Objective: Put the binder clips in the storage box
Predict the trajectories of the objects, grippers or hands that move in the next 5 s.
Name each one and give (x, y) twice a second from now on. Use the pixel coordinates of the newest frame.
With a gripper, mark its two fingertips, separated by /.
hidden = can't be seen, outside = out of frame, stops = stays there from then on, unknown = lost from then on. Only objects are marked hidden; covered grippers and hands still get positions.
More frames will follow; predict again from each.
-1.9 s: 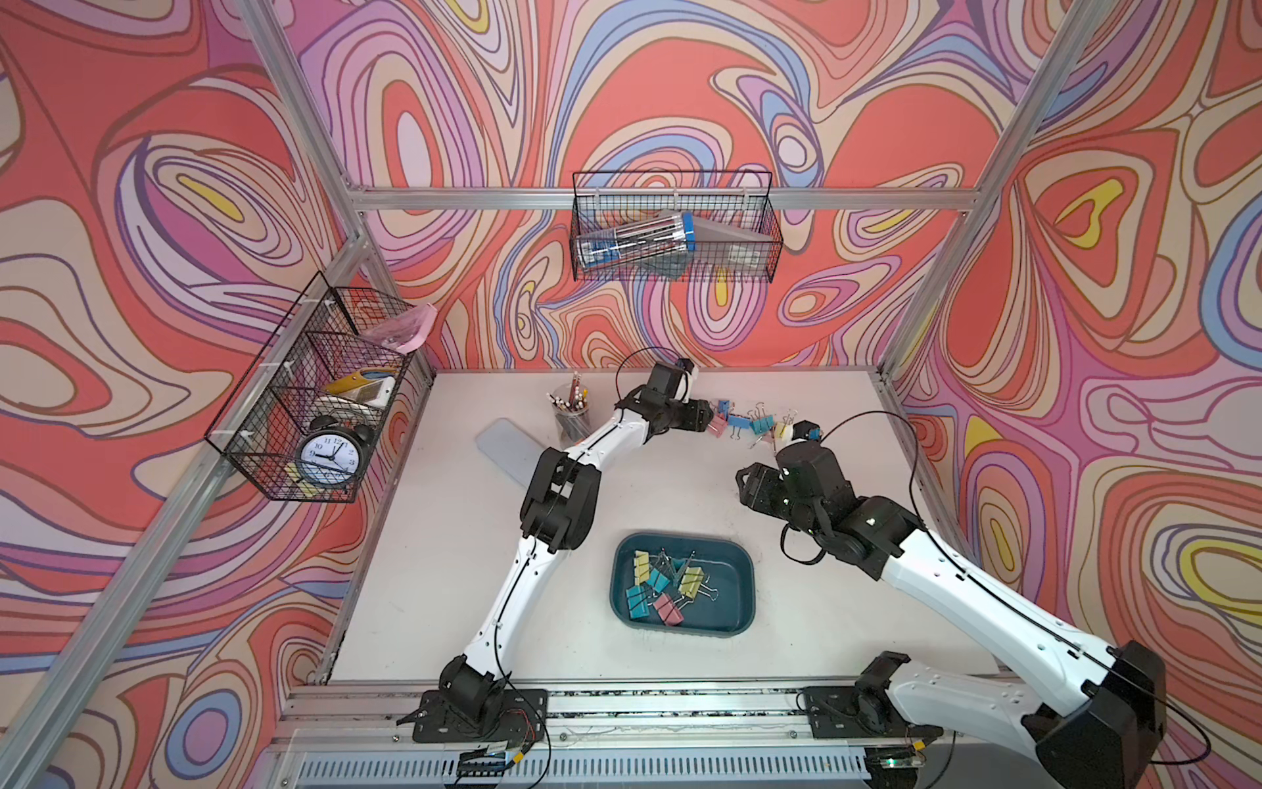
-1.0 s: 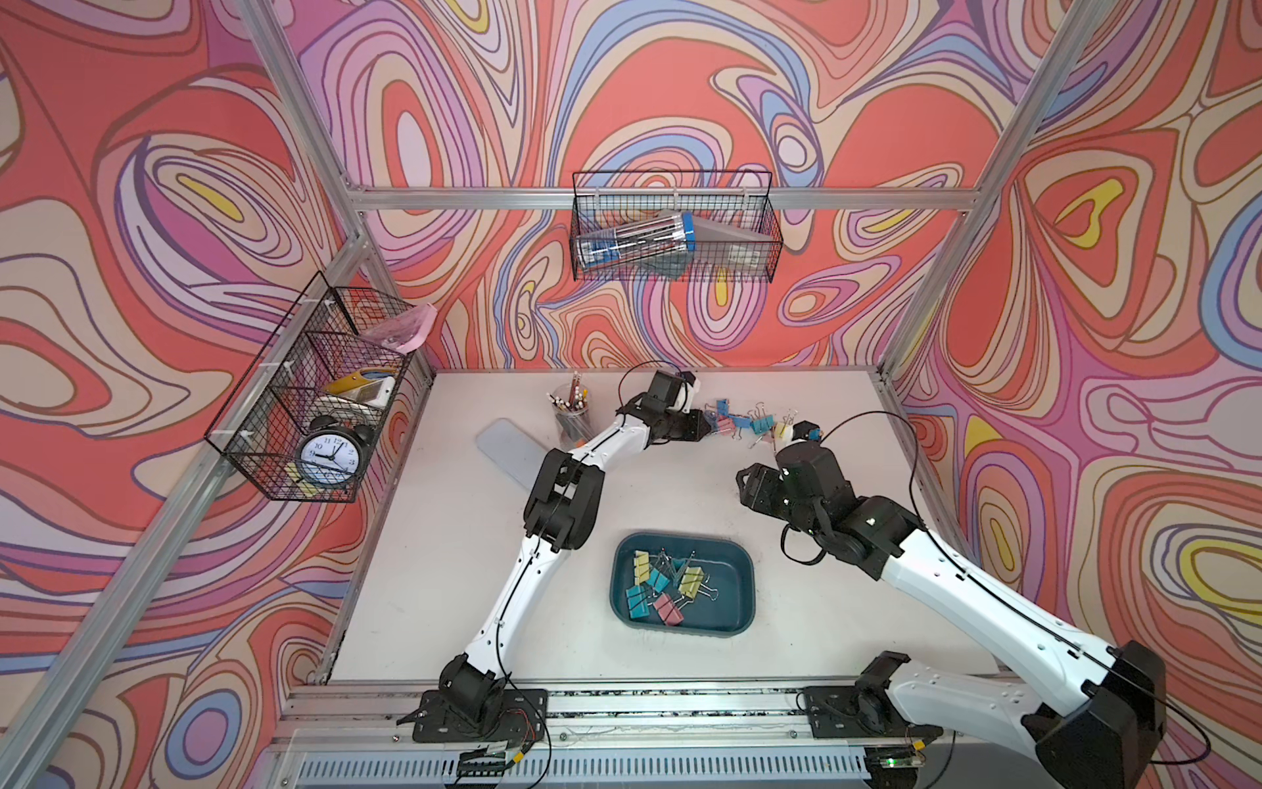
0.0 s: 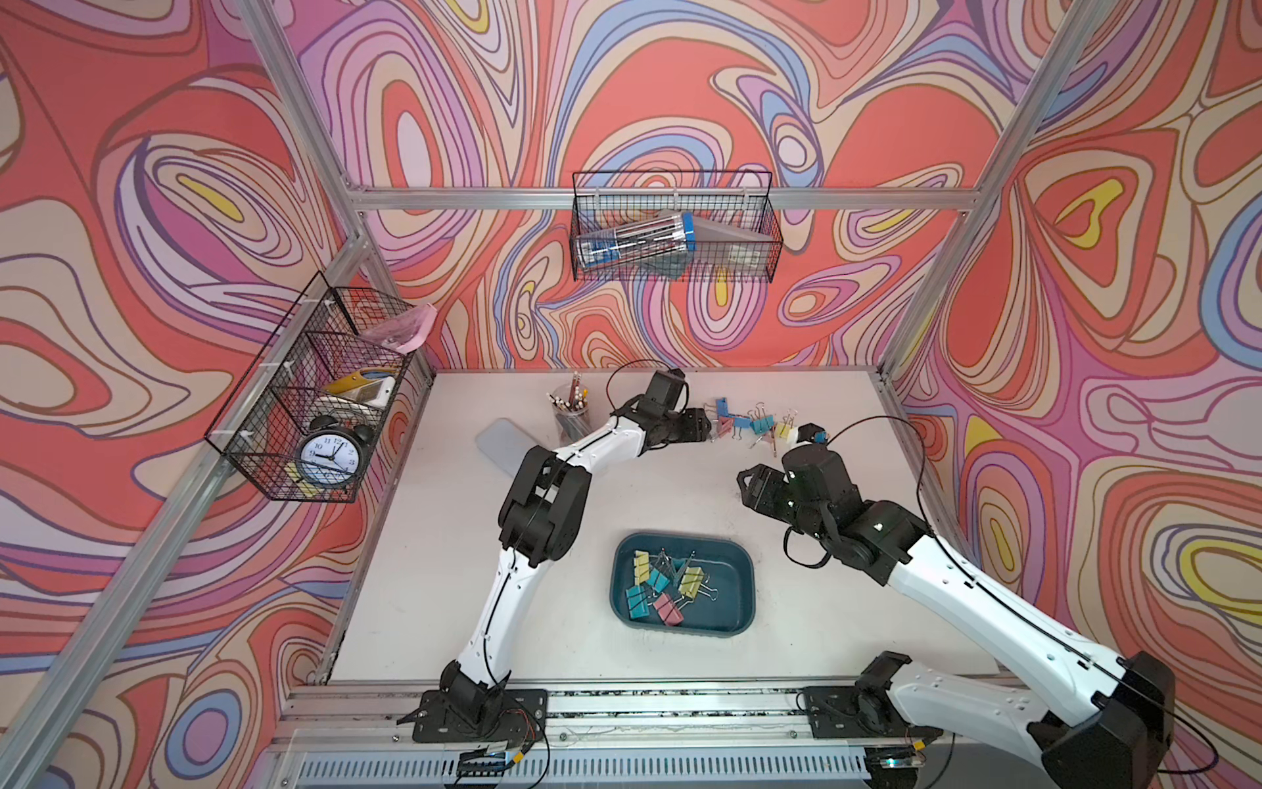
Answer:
blue binder clip: hidden (700, 440) (700, 440) (700, 443) (688, 450) hidden (627, 597) stops
pink binder clip: (722, 428) (722, 428) (722, 428) (722, 428) (722, 428) (722, 428) (722, 428) hidden hidden hidden (728, 396)
robot's left gripper: (689, 426)/(711, 423) (690, 421)/(703, 418) (695, 428)/(704, 425) (698, 430)/(698, 429) (689, 438)/(689, 438) (651, 554)/(651, 554) (645, 586)/(646, 586) (636, 556)/(662, 560) (586, 525)/(626, 532) (566, 524)/(623, 535) (576, 524)/(633, 535)
robot's right gripper: (741, 477)/(769, 487) (744, 476)/(772, 486) (744, 476)/(772, 486) (744, 477)/(772, 487) (741, 476)/(779, 491) (742, 472)/(788, 492) (735, 482)/(779, 503) (721, 452)/(765, 468) (698, 433)/(734, 439) (720, 443)/(730, 444) (725, 425)/(726, 425)

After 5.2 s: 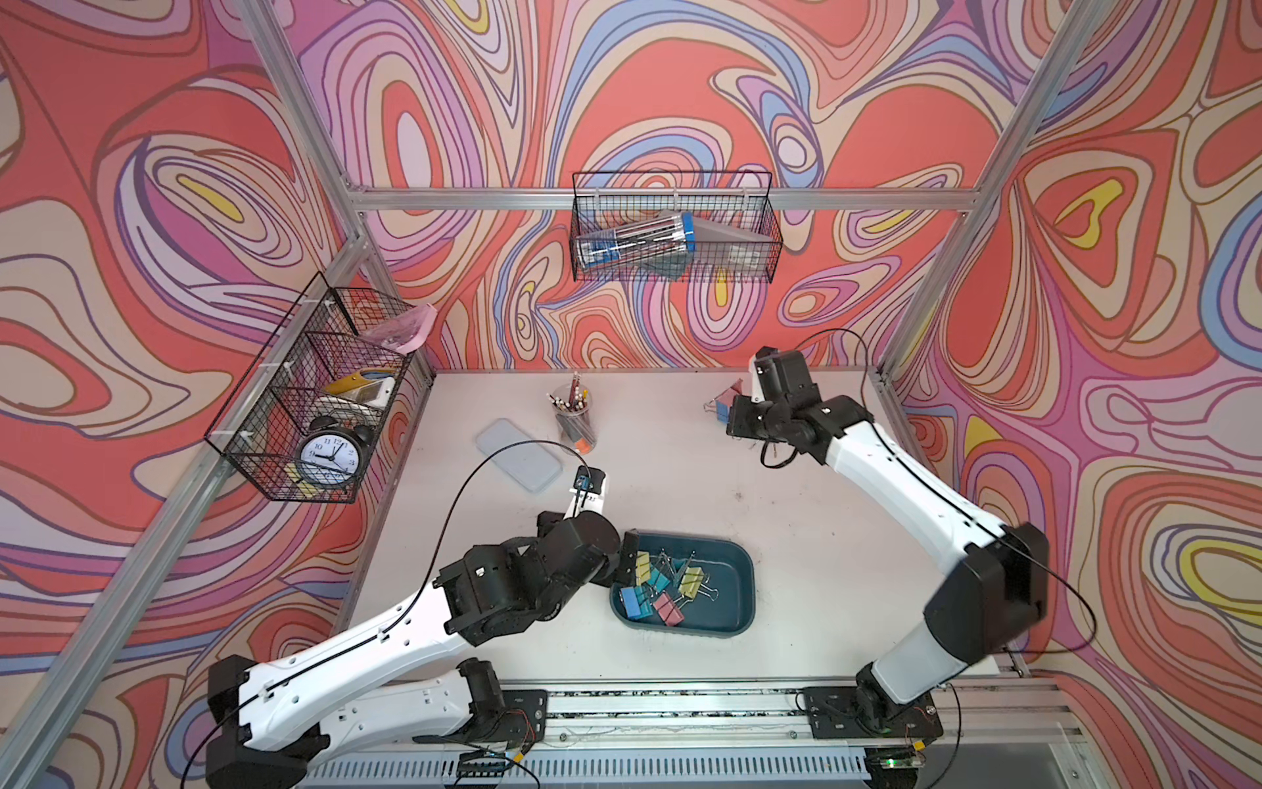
pink binder clip: (728, 396) (729, 500) (723, 565) (720, 574) stops
blue binder clip: hidden (738, 420) (738, 420) (738, 420) (738, 420) (736, 420) (735, 421) (734, 424) (738, 422) (740, 431) (732, 485)
robot's left gripper: (582, 522)/(639, 533) (585, 528)/(637, 528) (581, 530)/(631, 529) (580, 530)/(631, 530) (574, 526)/(625, 528) (567, 530)/(619, 532) (563, 530)/(616, 533) (564, 526)/(618, 530) (560, 525)/(613, 529) (570, 532)/(621, 535) (583, 530)/(633, 534)
robot's right gripper: (733, 417)/(734, 418) (739, 544)/(741, 544) (733, 583)/(734, 583) (732, 584)/(741, 586) (741, 461)/(753, 464) (741, 420)/(755, 432) (735, 406)/(750, 428) (740, 417)/(743, 422) (741, 423)/(742, 424) (758, 415)/(759, 416) (738, 536)/(739, 537)

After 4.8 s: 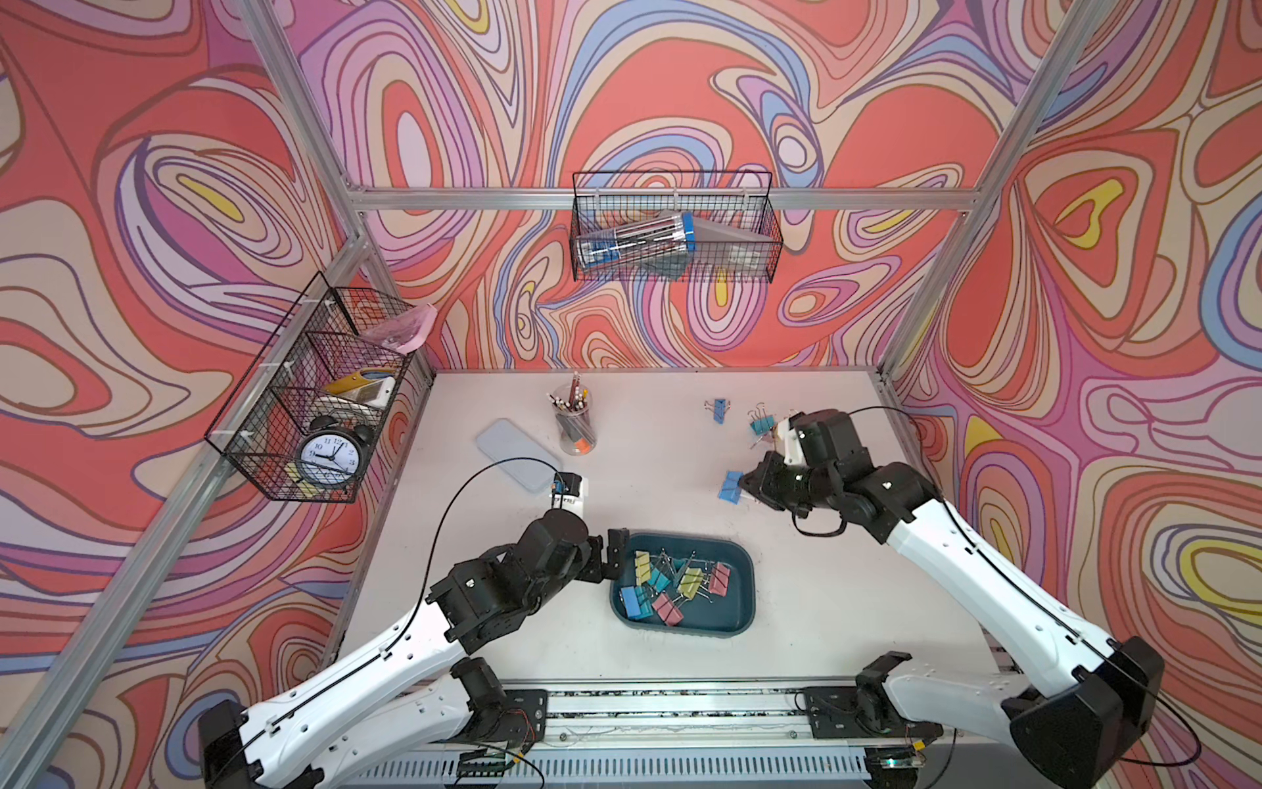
blue binder clip: (732, 485) hidden (734, 574) stops
pink binder clip: (771, 434) (771, 434) (771, 434) (771, 434) hidden hidden hidden hidden hidden (765, 469) (728, 552)
robot's right gripper: (742, 482)/(743, 483) (732, 569)/(734, 569) (724, 566)/(726, 566) (707, 552)/(719, 552) (750, 441)/(765, 445) (777, 445)/(792, 448) (767, 443)/(778, 445) (773, 448)/(775, 448) (782, 437)/(783, 437) (759, 492)/(760, 493) (729, 606)/(730, 606)

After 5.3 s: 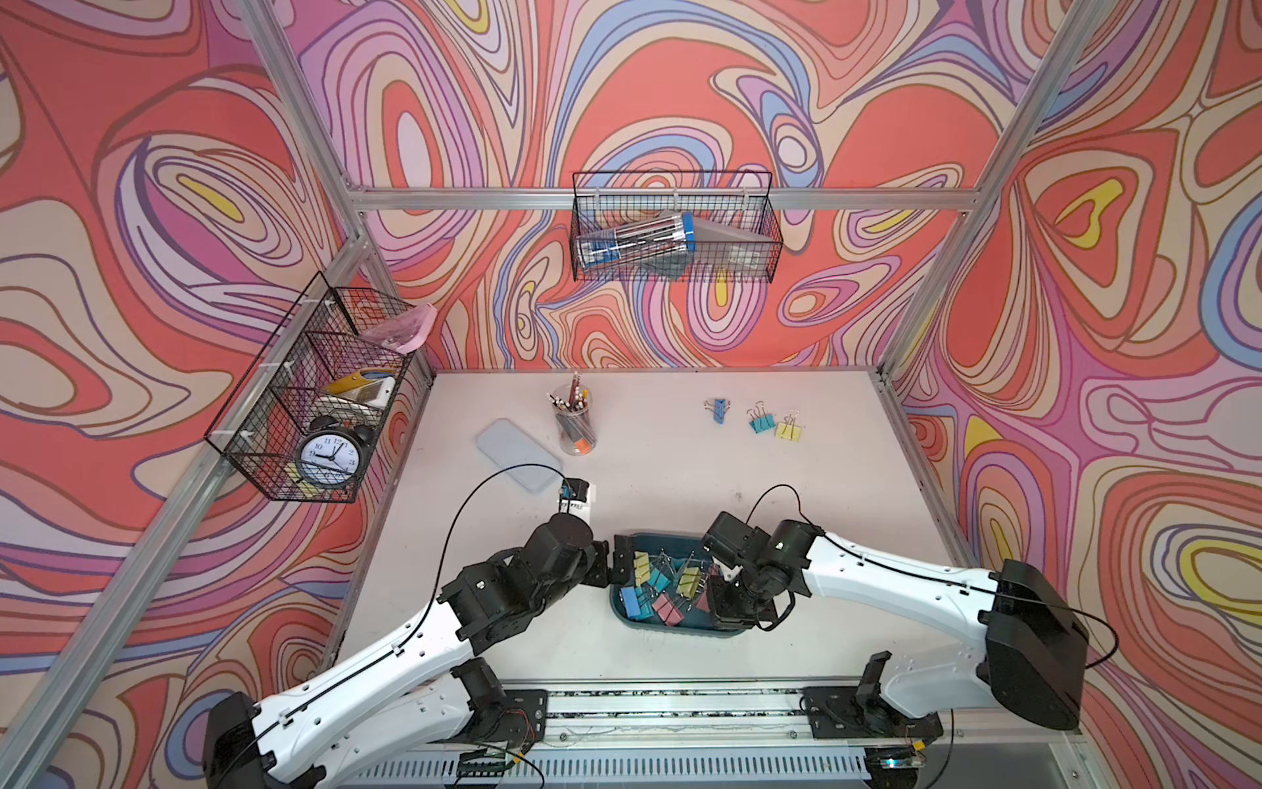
blue binder clip: (720, 408) (720, 408) hidden (720, 408) hidden hidden hidden (706, 466) (705, 527) hidden hidden
robot's right gripper: (717, 624)/(719, 625) (708, 618)/(715, 618) (688, 489)/(697, 489) (739, 418)/(749, 421) (716, 407)/(732, 410) (721, 413)/(725, 413) (723, 419)/(726, 420) (723, 436)/(727, 436) (715, 540)/(719, 540) (709, 599)/(713, 600) (694, 612)/(705, 612)

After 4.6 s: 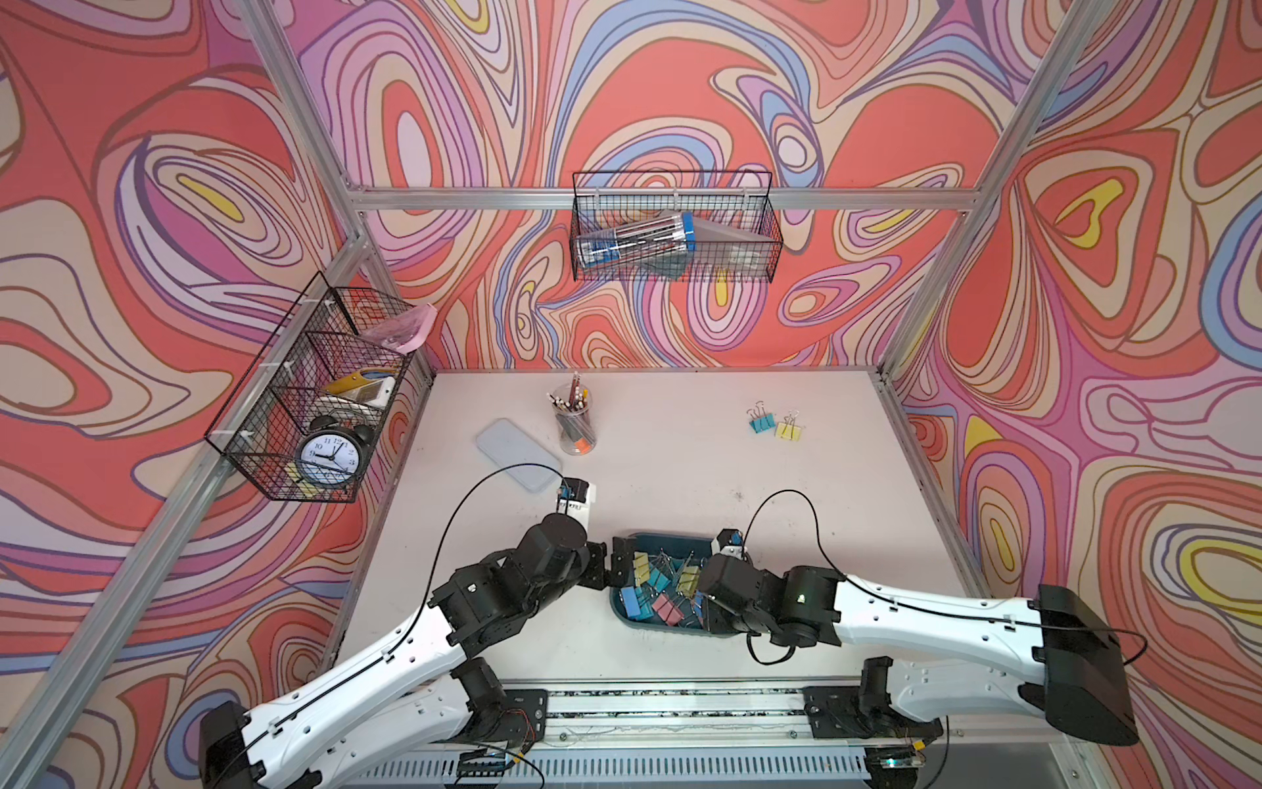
teal binder clip: (761, 422) (761, 422) (761, 422) hidden hidden (761, 422) (761, 422) hidden hidden (714, 533) hidden
robot's right gripper: (705, 607)/(710, 607) (696, 611)/(710, 611) (706, 517)/(733, 519) (749, 438)/(771, 445) (739, 414)/(760, 418) (752, 413)/(769, 414) (761, 416)/(762, 416) (765, 404)/(766, 404) (755, 421)/(757, 421) (725, 522)/(726, 522) (716, 590)/(717, 590)

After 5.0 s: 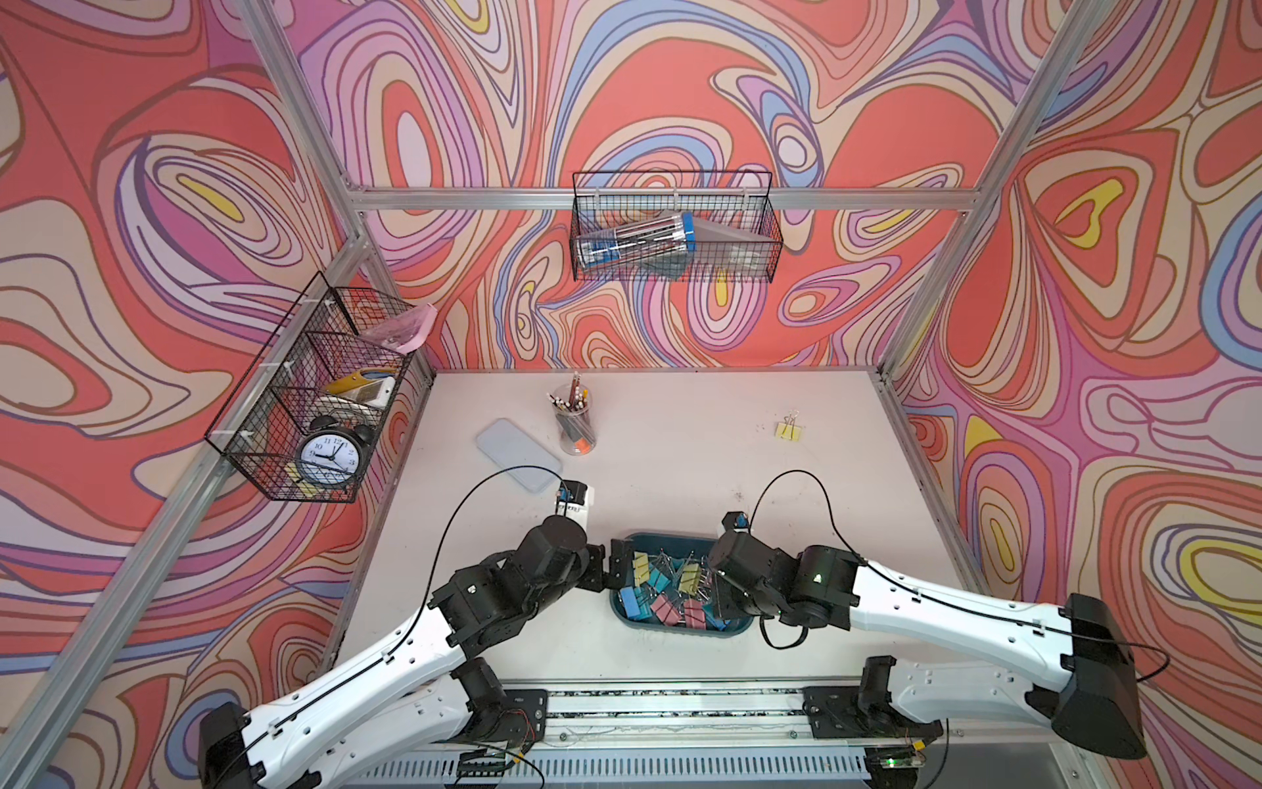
yellow binder clip: (789, 430) (789, 430) (789, 430) hidden (789, 430) (789, 430) (785, 428) (791, 428) (767, 428) (700, 531) (688, 602)
robot's left gripper: (586, 537)/(635, 543) (590, 537)/(638, 543) (590, 537)/(638, 543) (589, 536)/(638, 542) (594, 536)/(643, 542) (594, 536)/(643, 542) (592, 535)/(640, 541) (589, 534)/(638, 541) (576, 532)/(625, 538) (563, 530)/(614, 539) (547, 532)/(599, 542)
robot's right gripper: (717, 593)/(718, 593) (720, 608)/(724, 607) (718, 525)/(743, 525) (764, 435)/(784, 442) (786, 411)/(805, 423) (785, 404)/(801, 415) (786, 410)/(791, 414) (793, 412)/(794, 412) (775, 406)/(776, 407) (688, 519)/(690, 519) (678, 572)/(680, 571)

